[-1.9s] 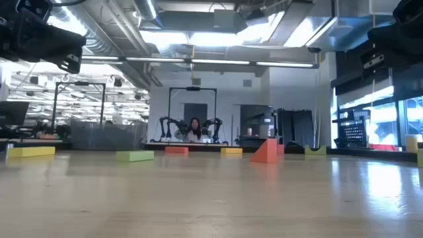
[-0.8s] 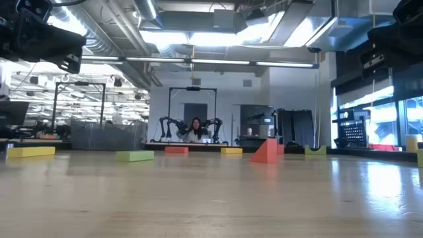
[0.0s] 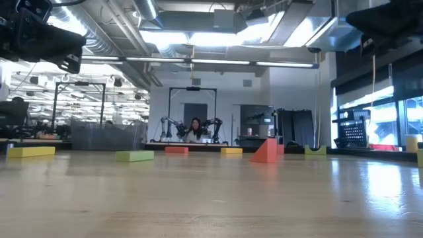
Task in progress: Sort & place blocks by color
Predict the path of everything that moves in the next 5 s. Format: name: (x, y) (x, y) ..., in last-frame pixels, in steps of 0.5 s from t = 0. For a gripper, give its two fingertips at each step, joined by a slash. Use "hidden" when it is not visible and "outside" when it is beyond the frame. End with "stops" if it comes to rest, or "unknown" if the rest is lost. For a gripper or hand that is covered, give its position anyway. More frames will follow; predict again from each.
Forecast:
red triangular block: (266, 152) (266, 152) (266, 152) (266, 152) (266, 152) (266, 152) (266, 152) (266, 152) (266, 152) (263, 152) (253, 153)
robot's left gripper: (82, 42)/(80, 40) (82, 42)/(80, 40) (87, 42)/(85, 41) (93, 37)/(92, 36) (93, 37)/(92, 36) (90, 38)/(89, 37) (93, 30)/(91, 29) stops
robot's right gripper: (343, 20)/(343, 20) (329, 27)/(329, 27) (329, 48)/(331, 53) (277, 54)/(278, 64) (269, 109)/(279, 115) (259, 130)/(271, 135) (261, 134)/(272, 138) (262, 134)/(273, 138) (263, 140)/(273, 144) (256, 152)/(266, 155) (253, 163)/(261, 164)

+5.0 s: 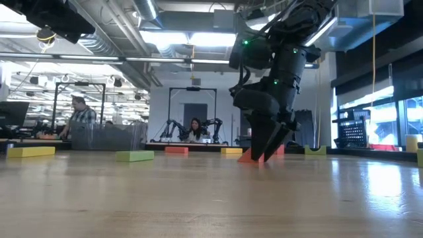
red triangular block: (253, 153) (250, 152) (241, 143) (305, 100) (368, 57) hidden hidden hidden hidden hidden hidden
robot's left gripper: (94, 31)/(92, 29) (94, 31)/(92, 29) (93, 32)/(91, 31) (88, 33)/(86, 32) (87, 35)/(85, 34) (94, 42)/(92, 41) (103, 21)/(101, 19) outside outside outside outside
robot's right gripper: (253, 163)/(261, 164) (250, 162)/(255, 162) (242, 151)/(247, 152) (258, 93)/(262, 98) (367, 55)/(363, 63) outside outside outside outside outside outside

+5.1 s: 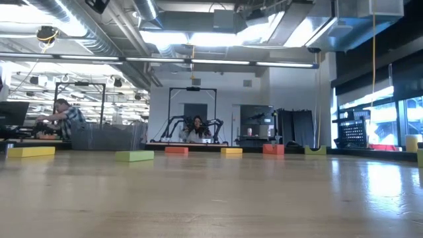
robot's left gripper: outside (127, 4)/(127, 3) (114, 14)/(114, 13) (62, 36)/(64, 35) (48, 34)/(53, 33) (51, 36)/(55, 35) (53, 36)/(57, 35) (40, 43)/(47, 42) (31, 52)/(56, 49) (33, 64)/(62, 64) (30, 111)/(63, 112)
robot's right gripper: outside (334, 21)/(333, 32) (278, 56)/(284, 56) (252, 62)/(256, 62) (225, 56)/(232, 58) (192, 27)/(194, 38) (178, 14)/(182, 27) (178, 14)/(182, 27) (178, 14)/(182, 27) (178, 11)/(180, 24) (177, 10)/(180, 24)

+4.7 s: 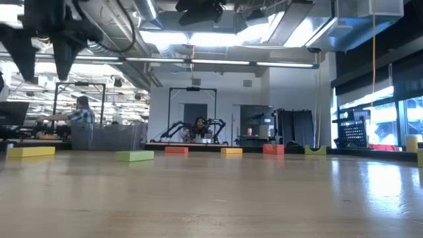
long yellow block: (31, 152) (31, 152) (31, 152) (31, 152) (31, 152) (32, 152) (37, 152) (43, 152) (51, 149) (75, 130) (104, 107)
robot's left gripper: (31, 85)/(63, 85) (24, 124)/(57, 127) (18, 136)/(51, 143) (12, 145)/(45, 155) (15, 145)/(46, 156) (16, 145)/(49, 155) (19, 146)/(49, 154) (26, 153)/(42, 156) (42, 148)/(53, 150) (68, 132)/(78, 133) (111, 105)/(118, 105)
robot's right gripper: (178, 11)/(180, 24) (177, 10)/(179, 23) (175, 5)/(176, 18) (175, 4)/(175, 17) (175, 5)/(175, 17) (175, 5)/(175, 18) (175, 5)/(175, 17) (174, 4)/(175, 17) (174, 4)/(175, 17) (174, 7)/(176, 19) (179, 25)/(184, 32)

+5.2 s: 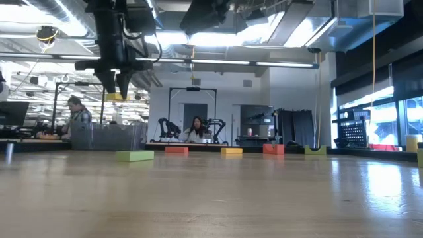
long yellow block: (117, 97) (120, 113) (116, 130) (112, 147) stops
robot's left gripper: (117, 97)/(124, 97) (121, 114)/(127, 115) (119, 130)/(127, 131) (120, 123)/(129, 124) (127, 89)/(133, 87) (113, 48)/(114, 39) (106, 34)/(108, 25) (100, 32)/(101, 23) (96, 28)/(98, 18) stops
robot's right gripper: (181, 29)/(187, 35) (182, 32)/(188, 36) (182, 32)/(188, 36) (182, 32)/(188, 36) (184, 34)/(191, 40) (193, 46)/(198, 52) (197, 78)/(192, 80) (162, 94)/(150, 86) (135, 143)/(120, 128) (141, 151)/(126, 137) (137, 164)/(123, 150)

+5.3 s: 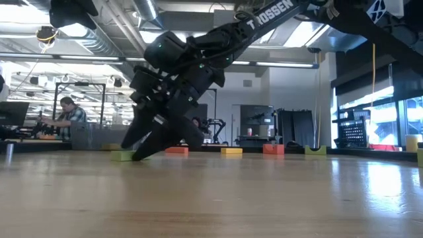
long green block: (130, 155) (133, 155) (133, 154) (132, 154) (132, 154) (132, 154) (132, 154) (133, 154) (133, 154) (121, 156) (123, 155)
robot's left gripper: (95, 27)/(97, 16) (95, 27)/(97, 16) (95, 27)/(97, 16) (83, 29)/(85, 17) (83, 29)/(85, 17) (83, 29)/(85, 17) (83, 29)/(85, 17) (84, 29)/(85, 17) (84, 29)/(86, 17) (83, 29)/(85, 17) (77, 32)/(79, 20)
robot's right gripper: (138, 167)/(127, 155) (141, 167)/(135, 161) (133, 151)/(131, 148) (132, 131)/(132, 129) (133, 132)/(134, 129) (132, 131)/(135, 129) (133, 132)/(133, 131) (133, 149)/(132, 146) (136, 153)/(135, 150) (116, 148)/(115, 146) (134, 109)/(131, 107)

